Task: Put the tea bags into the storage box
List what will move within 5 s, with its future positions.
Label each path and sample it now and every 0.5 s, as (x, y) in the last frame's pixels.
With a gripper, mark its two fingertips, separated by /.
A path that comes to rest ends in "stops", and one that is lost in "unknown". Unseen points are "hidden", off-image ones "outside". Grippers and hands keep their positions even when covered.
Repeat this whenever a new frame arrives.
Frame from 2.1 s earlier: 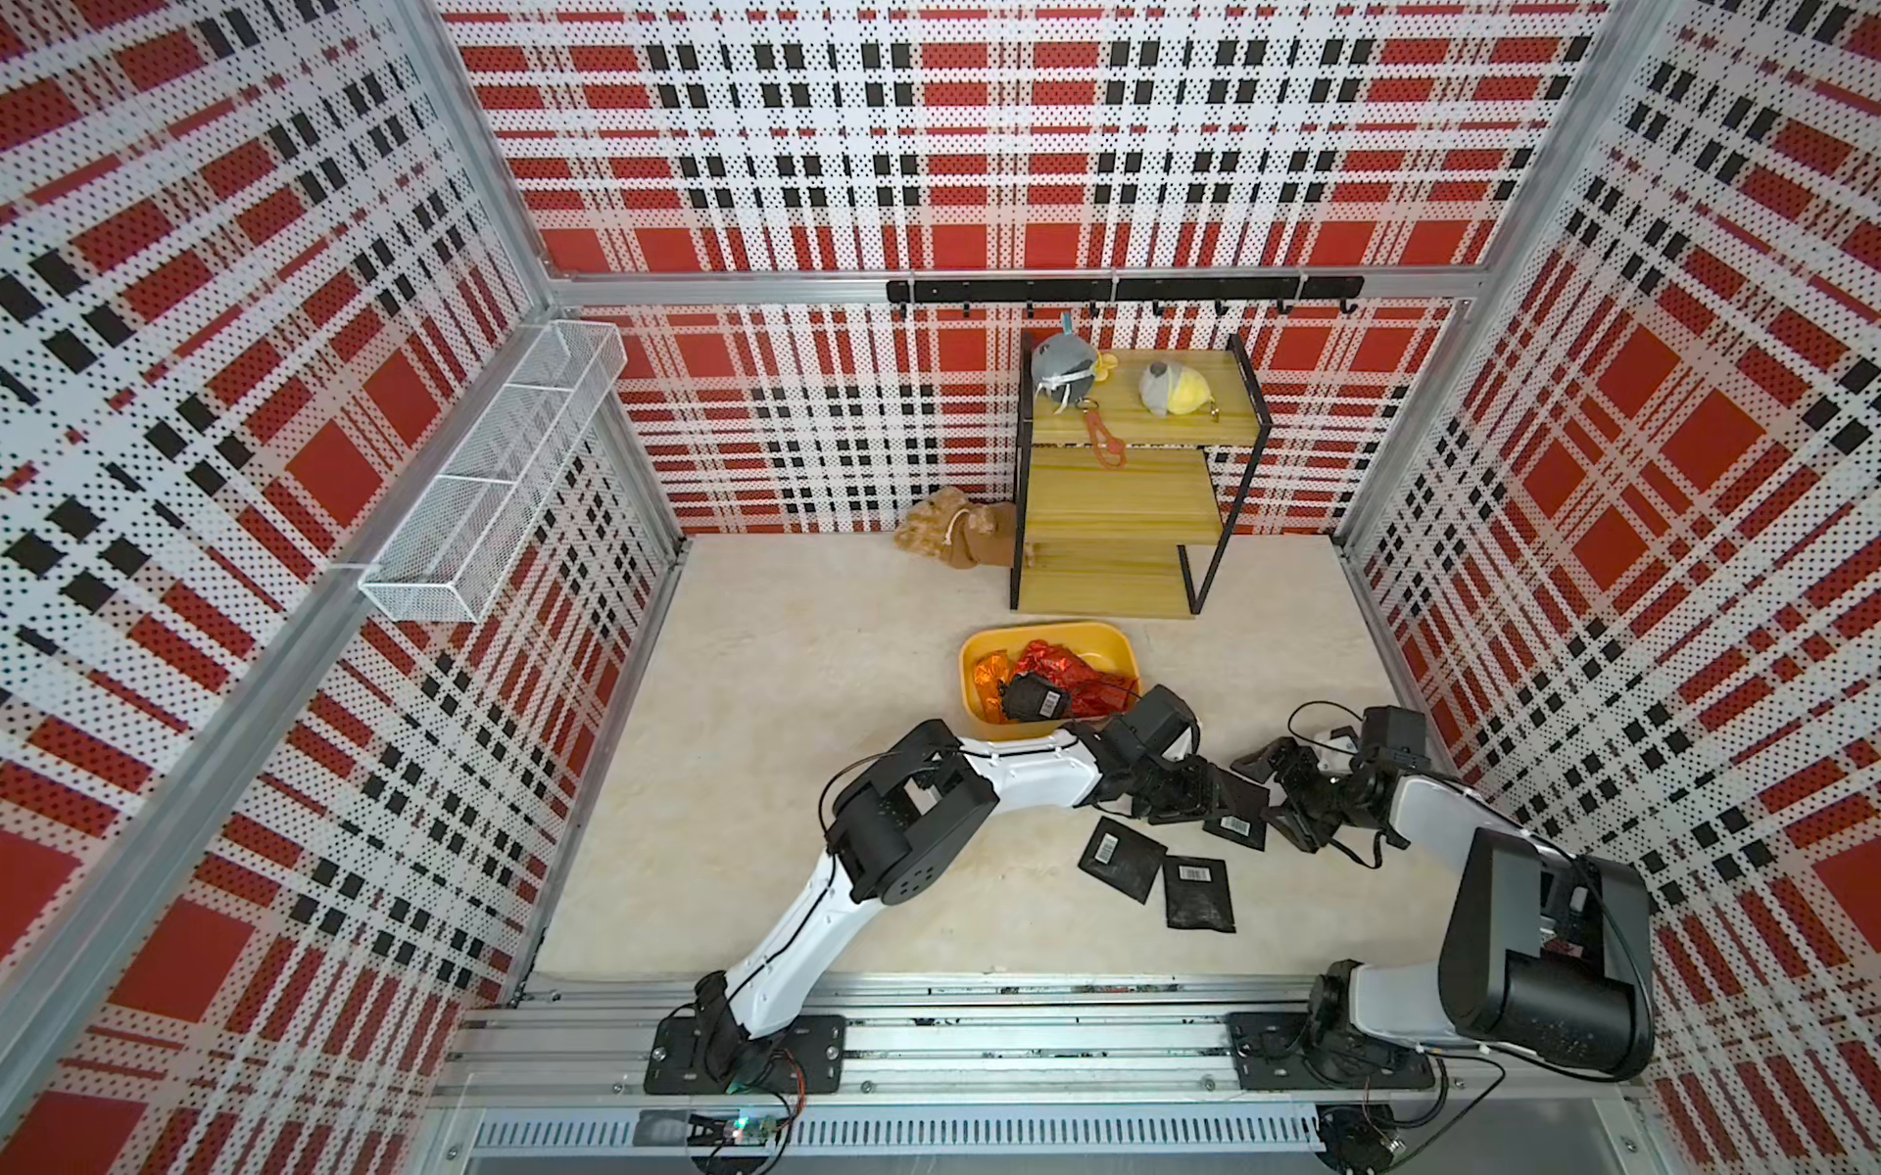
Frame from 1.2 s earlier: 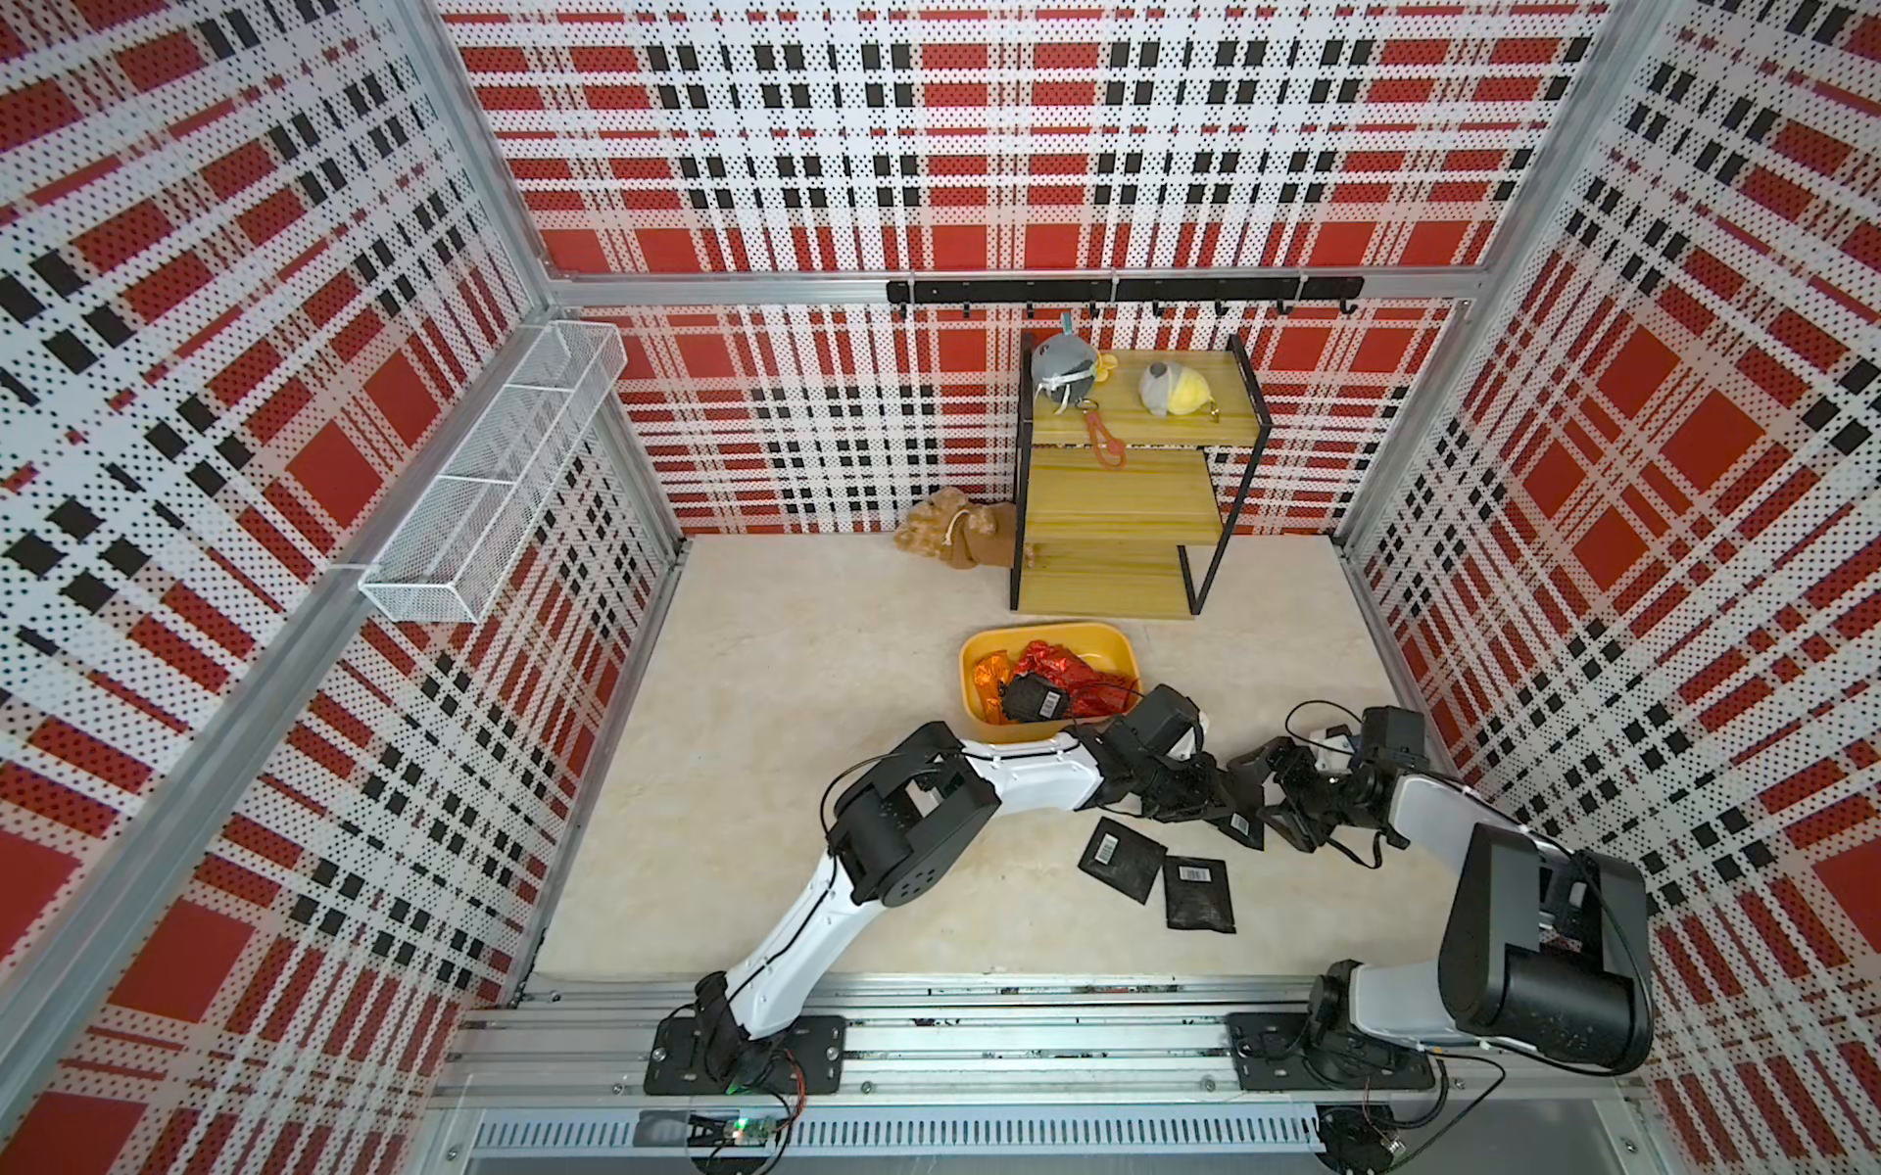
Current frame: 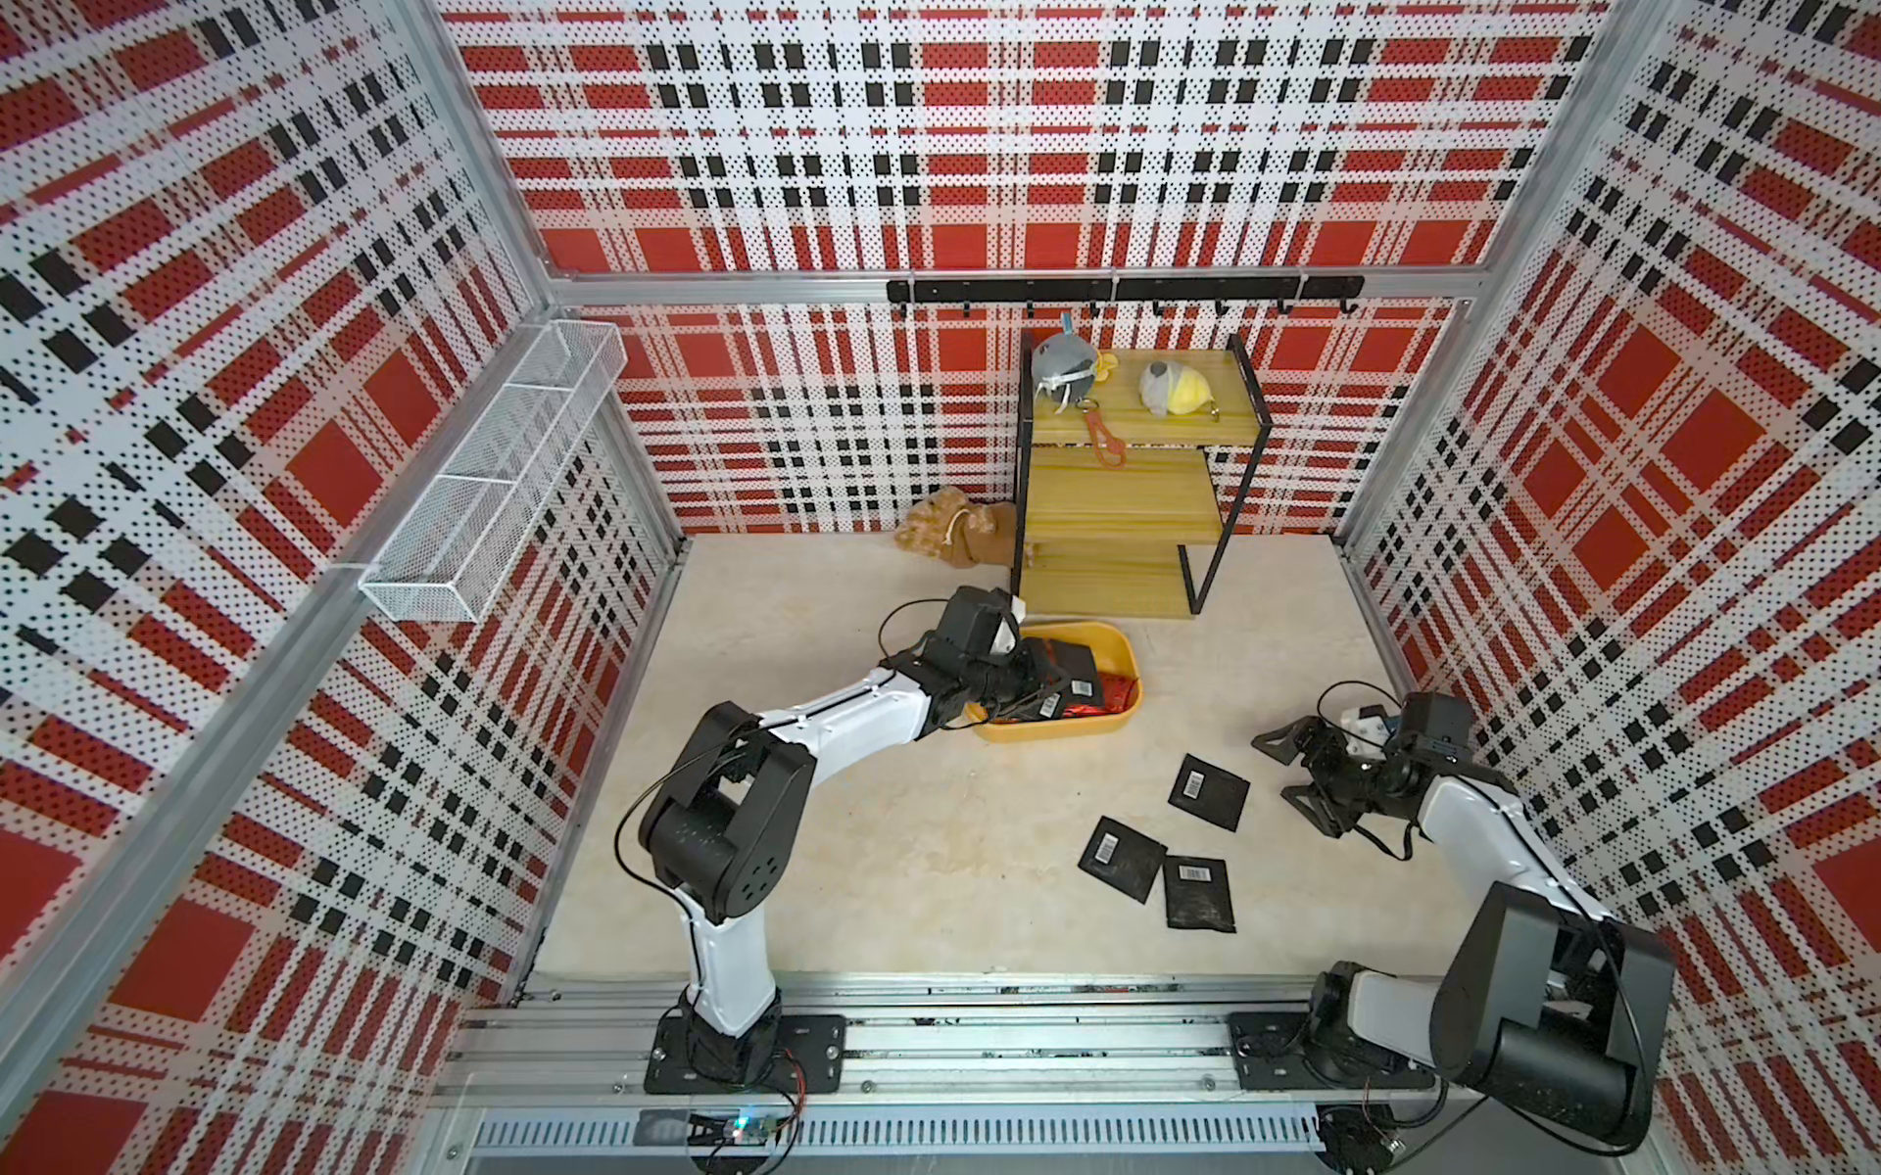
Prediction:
robot's left gripper: (1068, 681)/(1070, 680) (1018, 689)/(1056, 670) (1134, 718)/(1179, 708) (1178, 788)/(1205, 783) (1199, 785)/(1201, 784) (1192, 794)/(1195, 793) (1191, 799)/(1194, 799) (1195, 802)/(1198, 801) (1187, 770)/(1190, 770) stops
robot's right gripper: (1256, 742)/(1284, 792) (1247, 768)/(1279, 817) (1245, 776)/(1278, 824) (1242, 780)/(1273, 827) (1242, 777)/(1271, 825) (1229, 778)/(1256, 825) (1215, 767)/(1239, 812) (1212, 762)/(1234, 806) (1229, 752)/(1260, 796) stops

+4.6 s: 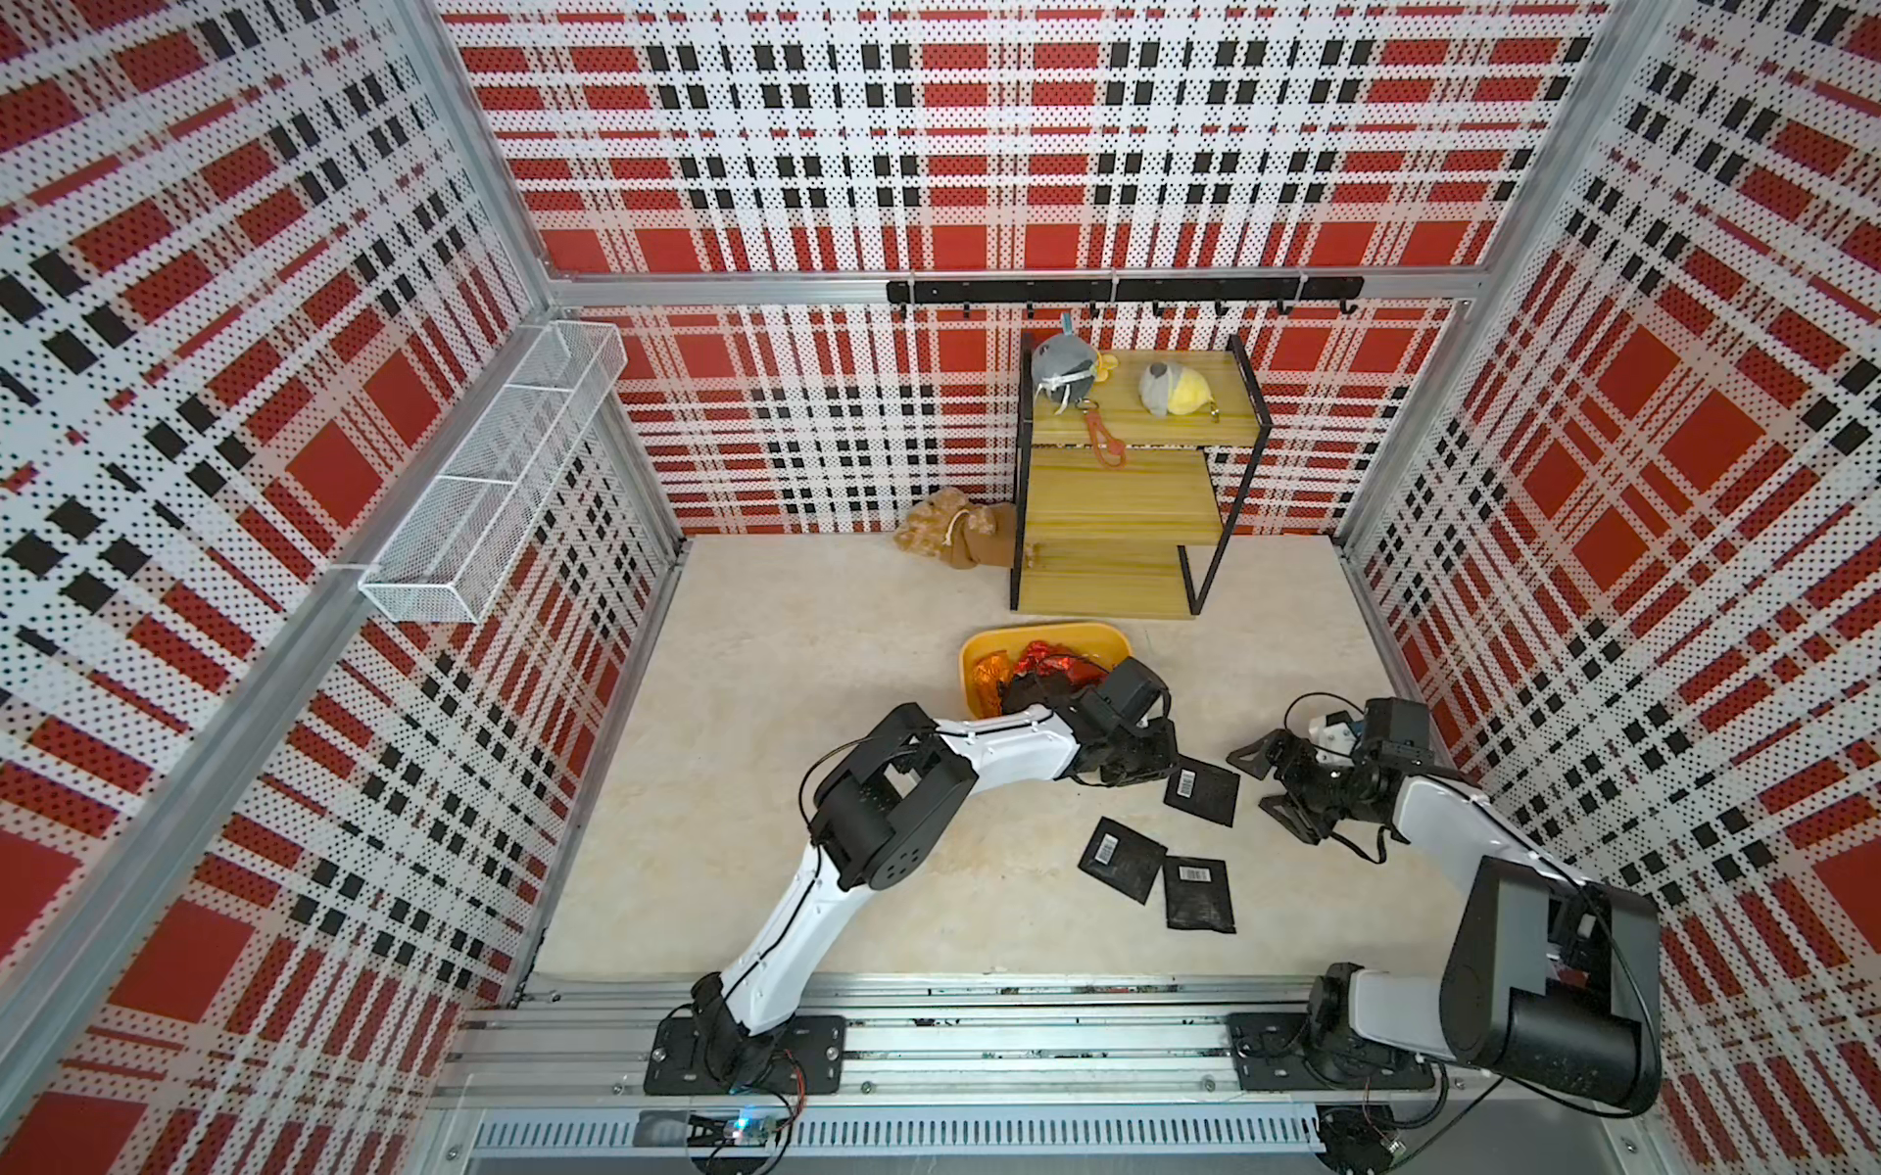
black tea bag: (1202, 790) (1202, 792) (1202, 793) (1202, 793) (1202, 793) (1201, 787) (1216, 756) (1204, 703) (1142, 668) (1119, 680) (1120, 690)
robot's left gripper: (1175, 766)/(1178, 765) (1176, 767)/(1178, 767) (1186, 770)/(1189, 769) (1186, 771)/(1189, 770) (1186, 771)/(1189, 770) (1177, 767)/(1205, 765) (1181, 723)/(1233, 717) (1107, 717)/(1161, 706) (1037, 757)/(1088, 741) (1021, 785)/(1071, 767) (1030, 824)/(1078, 806)
robot's right gripper: (1229, 758)/(1260, 803) (1228, 758)/(1260, 803) (1226, 765)/(1258, 811) (1214, 780)/(1236, 813) (1219, 794)/(1227, 807) (1222, 801)/(1223, 802) (1236, 763)/(1236, 764) (1233, 695)/(1234, 696) (1153, 663)/(1154, 664) (1126, 656)/(1151, 681) (1151, 760)/(1155, 763)

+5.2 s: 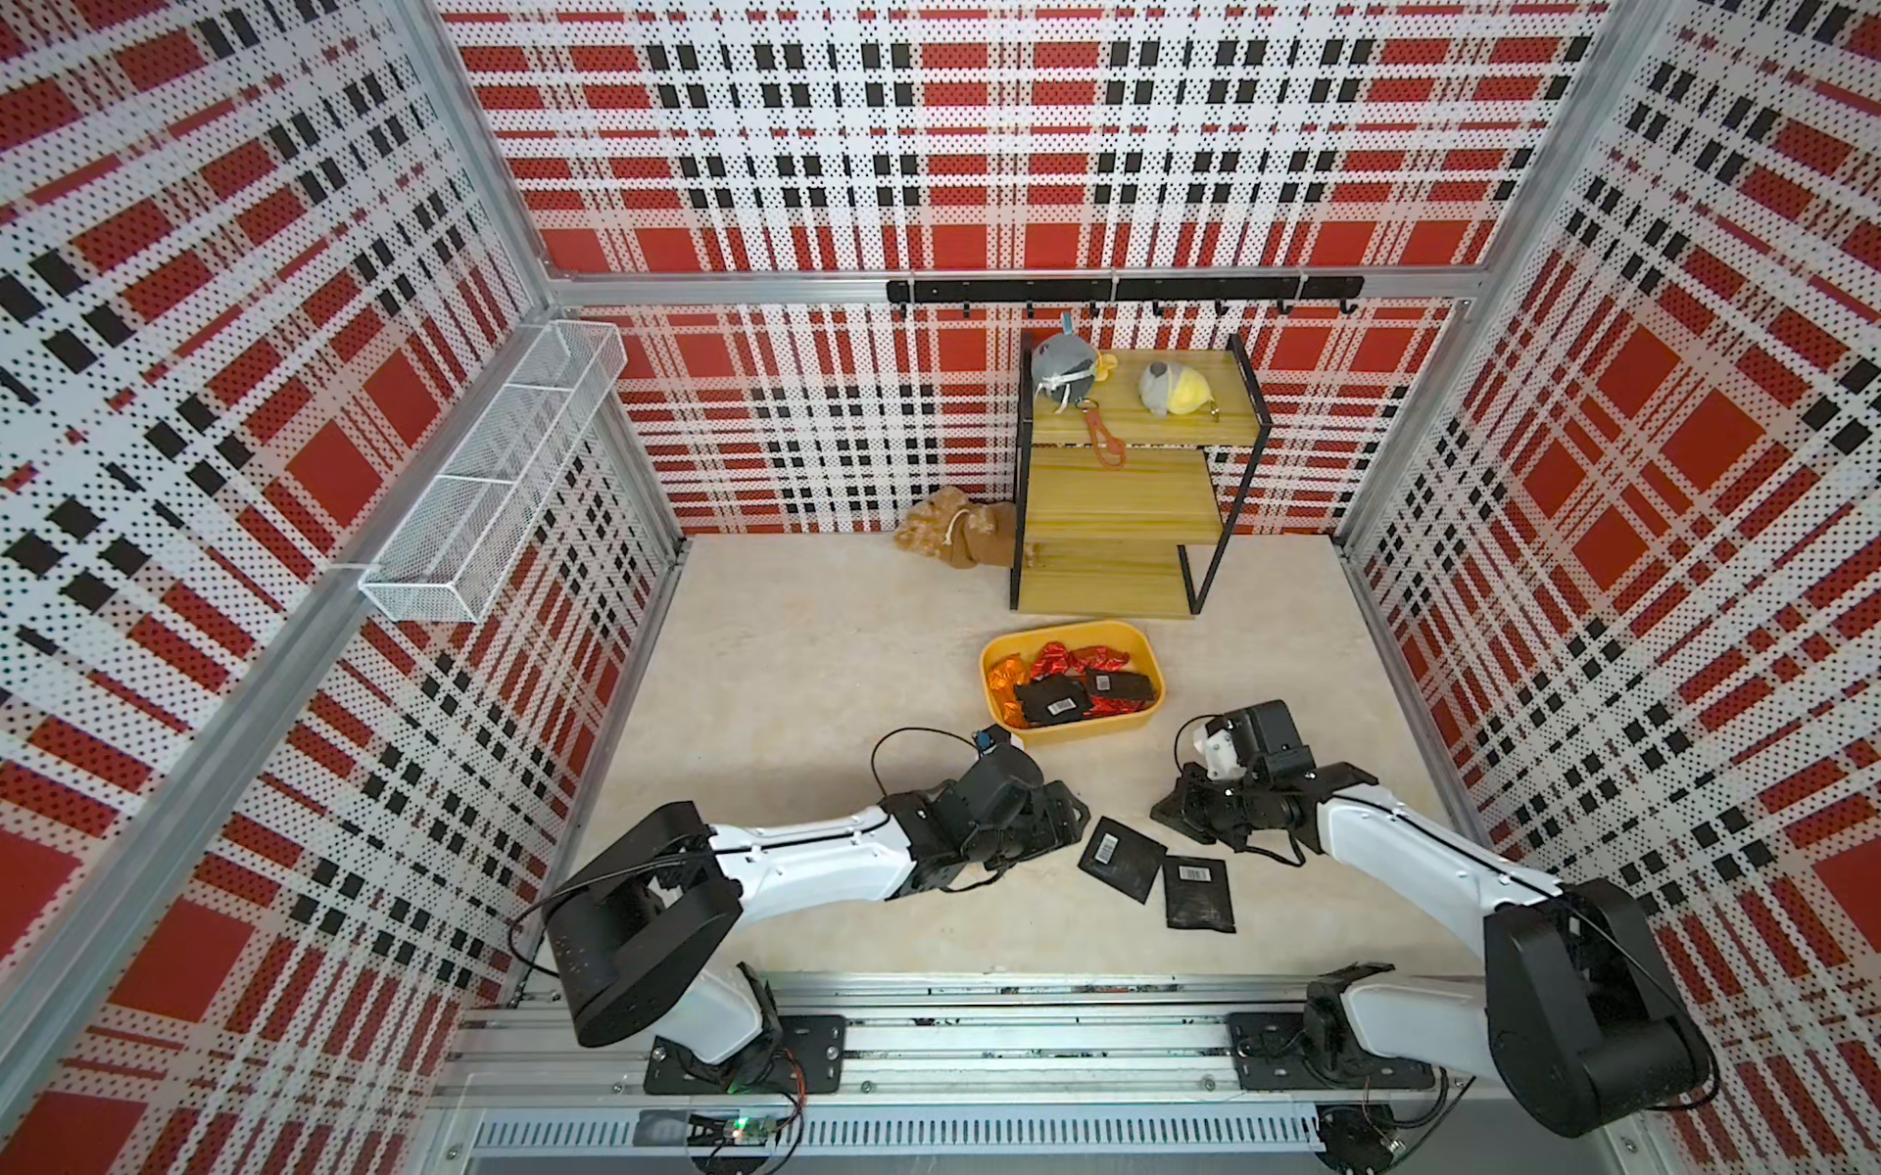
black tea bag: (1123, 858) (1123, 858) (1119, 856) (1115, 855) (1116, 855) (1119, 857) (1113, 818) (1073, 733) (1038, 686) (1045, 696) (1049, 699)
robot's left gripper: (1040, 834)/(1087, 815) (1053, 856)/(1098, 835) (1062, 868)/(1104, 850) (1073, 868)/(1113, 850) (1073, 873)/(1115, 856) (1088, 867)/(1102, 861) (1094, 859)/(1098, 857) (1084, 713)/(1087, 711) (1029, 684)/(1038, 678) stops
robot's right gripper: (1154, 814)/(1155, 815) (1151, 837)/(1152, 838) (1147, 837)/(1148, 837) (1142, 834)/(1143, 835) (1142, 834)/(1143, 835) (1140, 833)/(1141, 834) (1139, 794)/(1167, 813) (1181, 806)/(1213, 832) (1205, 860)/(1239, 894) (1212, 901)/(1251, 944) (1192, 894)/(1221, 933)

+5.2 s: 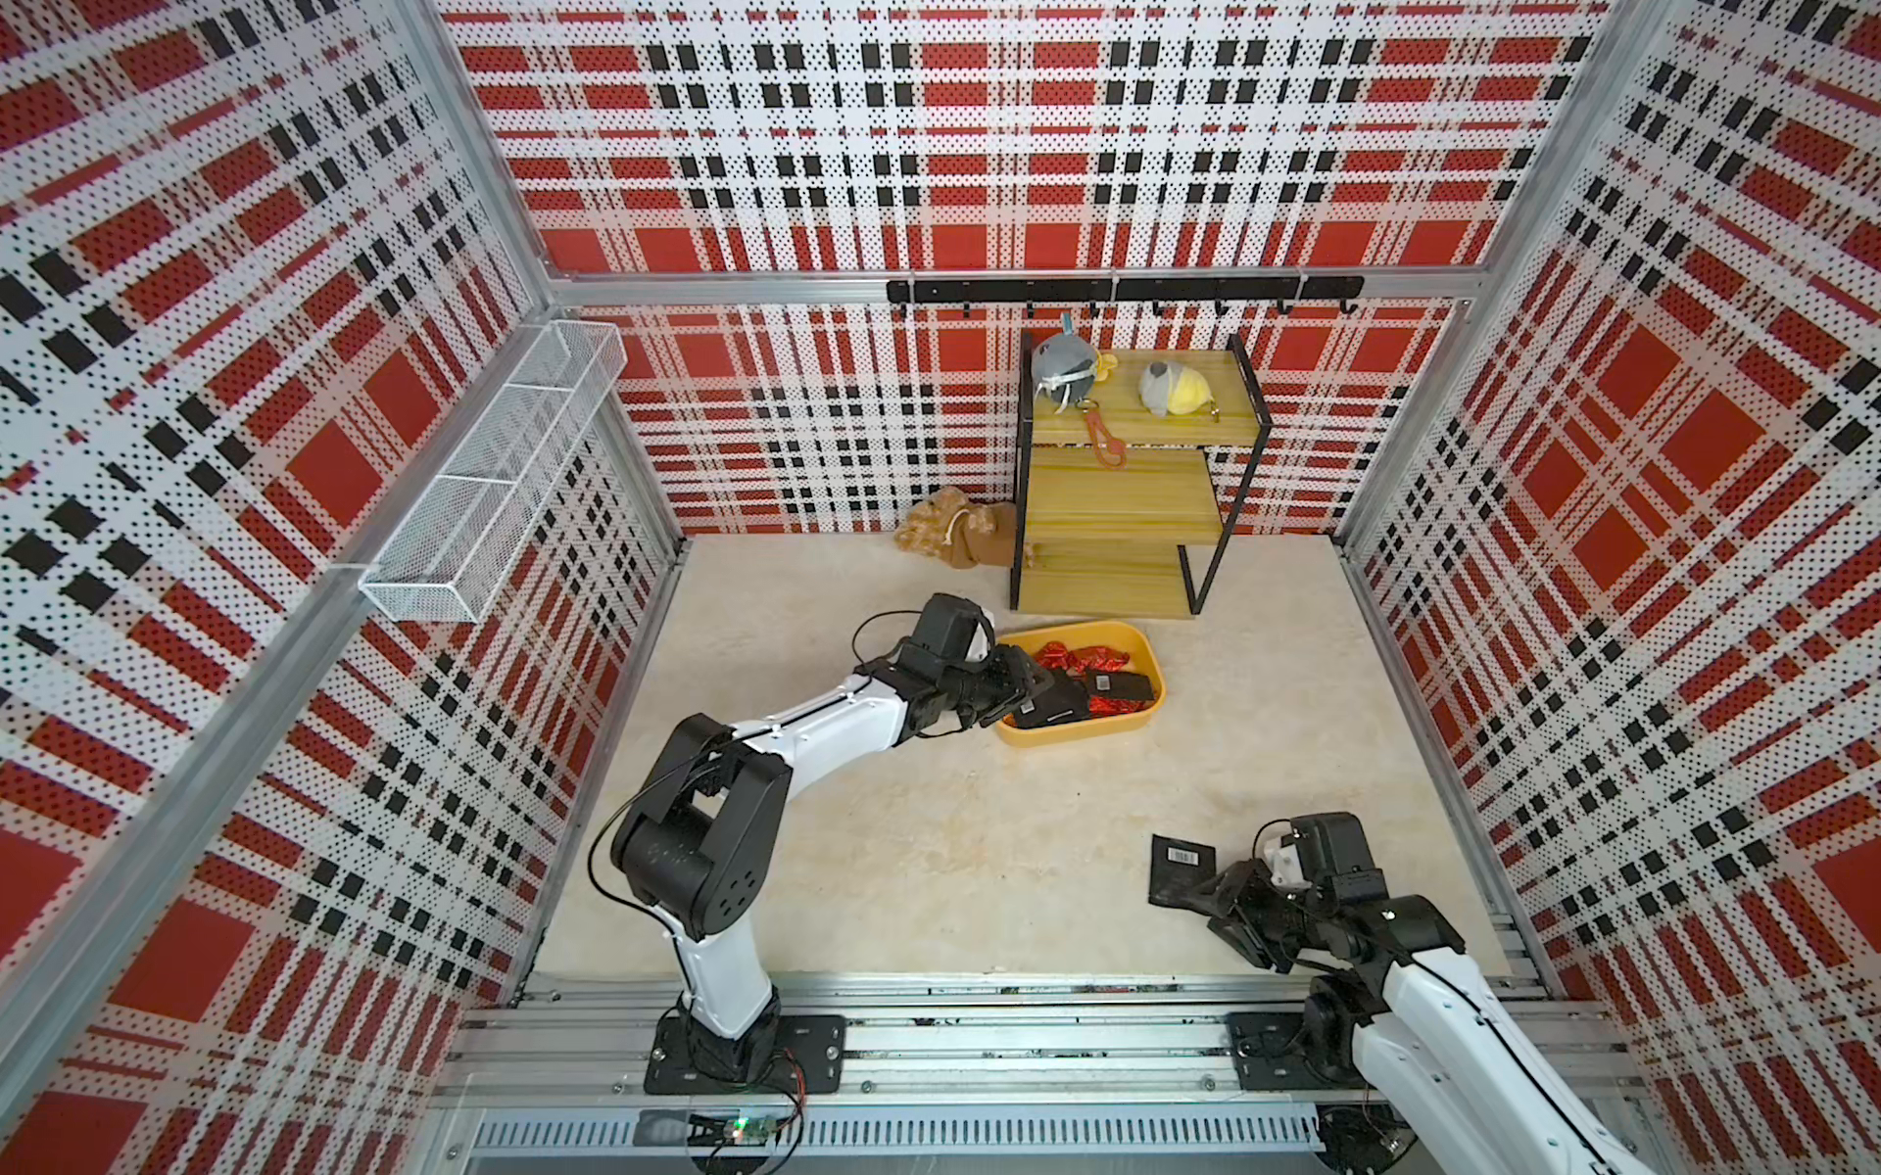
black tea bag: (1181, 872) (1176, 867) (1176, 864) (1179, 843) (1181, 787) (1137, 678) (1116, 654) (1111, 684) stops
robot's left gripper: (1026, 698)/(1052, 681) (1024, 701)/(1050, 683) (1027, 706)/(1054, 688) (1019, 713)/(1046, 694) (997, 743)/(1034, 716) (984, 777)/(1020, 748) (965, 760)/(999, 729) (942, 748)/(976, 717) (836, 683)/(879, 656) (753, 676)/(810, 658) (711, 727)/(768, 711)
robot's right gripper: (1192, 898)/(1213, 928) (1201, 918)/(1202, 919) (1207, 902)/(1208, 903) (1209, 853)/(1210, 855) (1201, 778)/(1202, 779) (1169, 646)/(1170, 647) (1092, 634)/(1093, 634) (1082, 626)/(1105, 646) (1125, 639)/(1184, 661) (1201, 660)/(1277, 671) (1255, 683)/(1332, 705)

